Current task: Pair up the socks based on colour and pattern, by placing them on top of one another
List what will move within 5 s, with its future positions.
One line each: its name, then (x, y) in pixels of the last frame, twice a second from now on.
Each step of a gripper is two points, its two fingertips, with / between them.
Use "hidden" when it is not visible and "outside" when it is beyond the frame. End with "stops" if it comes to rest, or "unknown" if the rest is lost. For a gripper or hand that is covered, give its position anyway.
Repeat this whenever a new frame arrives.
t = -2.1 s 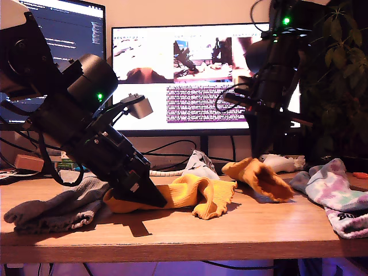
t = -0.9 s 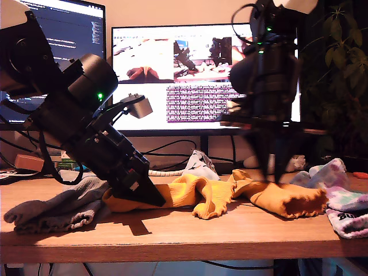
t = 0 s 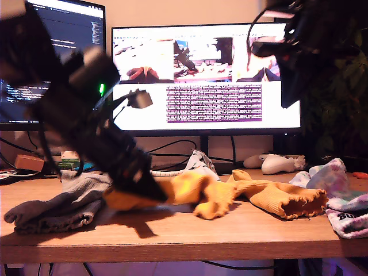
yellow ribbed sock: (175, 193) (183, 146) (185, 119) (209, 108) (266, 118) (284, 137) (281, 156) (273, 174) (268, 185) stops
left gripper: (167, 198)/(163, 202) (186, 125)/(182, 129) (189, 94)/(185, 99) (190, 77)/(183, 84) (189, 82)/(174, 91) (190, 83)/(173, 93) (177, 92)/(162, 99) (160, 103)/(150, 107) (149, 128)/(141, 130) (146, 175)/(140, 174) (141, 196)/(137, 196)
right gripper: (282, 106)/(286, 108) (239, 94)/(243, 97) (211, 83)/(216, 87) (212, 80)/(216, 84) (254, 90)/(258, 93) (272, 111)/(277, 113) (268, 115)/(278, 117) (258, 115)/(275, 118) (255, 104)/(277, 108) (264, 77)/(287, 83) (266, 72)/(289, 78)

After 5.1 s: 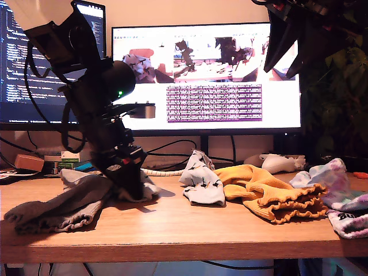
light grey bird-patterned sock: (132, 184) (157, 194) (165, 202) stops
light grey bird-patterned sock: (202, 180) (203, 180) (203, 180) (203, 180) (203, 180) (203, 180) (203, 180) (203, 181) (205, 179) (205, 124) (191, 104)
left gripper: (140, 199)/(136, 199) (166, 211)/(161, 212) (176, 219)/(171, 221) (181, 180)/(166, 181) (169, 140)/(159, 142) (150, 122)/(145, 125) (135, 125)/(130, 128) (134, 125)/(129, 129) (124, 116)/(118, 119) (138, 82)/(129, 95) (153, 75)/(138, 99)
right gripper: (266, 72)/(289, 78) (265, 70)/(286, 76) (255, 72)/(277, 78) (238, 109)/(259, 114) (217, 119)/(235, 125) (201, 127)/(218, 133) (191, 148)/(208, 153) (186, 167)/(204, 169) (193, 160)/(200, 160) (188, 93)/(192, 93) (171, 67)/(175, 67)

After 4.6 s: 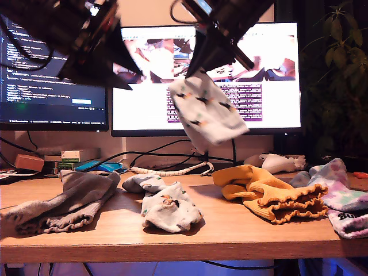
light grey bird-patterned sock: (205, 110) (188, 103) (176, 87) (176, 80) (164, 105) (153, 126) (149, 115) (148, 116) (129, 85) (151, 120) (174, 153)
left gripper: (143, 74)/(132, 90) (155, 75)/(139, 101) (170, 78)/(155, 106) (177, 83)/(164, 98) (165, 85)/(153, 93) (154, 80)/(141, 87) (149, 69)/(137, 76) (148, 65)/(136, 72) (148, 39)/(136, 44) (171, 85)/(156, 91) (186, 132)/(170, 139)
right gripper: (186, 77)/(190, 76) (167, 64)/(171, 64) (156, 44)/(160, 45) (152, 38)/(157, 38) (174, 52)/(179, 56) (207, 40)/(213, 45) outside outside outside outside outside

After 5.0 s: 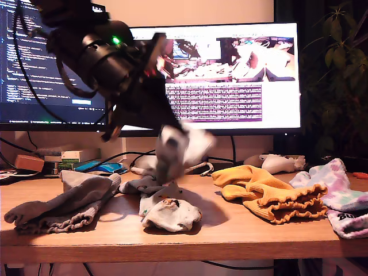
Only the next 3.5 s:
light grey bird-patterned sock: (175, 155) (171, 172) (171, 176) stops
left gripper: (186, 136)/(170, 142) (169, 160)/(148, 164) (154, 156)/(131, 166) (140, 145)/(118, 158) (125, 125)/(117, 132) (95, 100)/(92, 104) (47, 70)/(44, 74) (23, 55)/(20, 60)

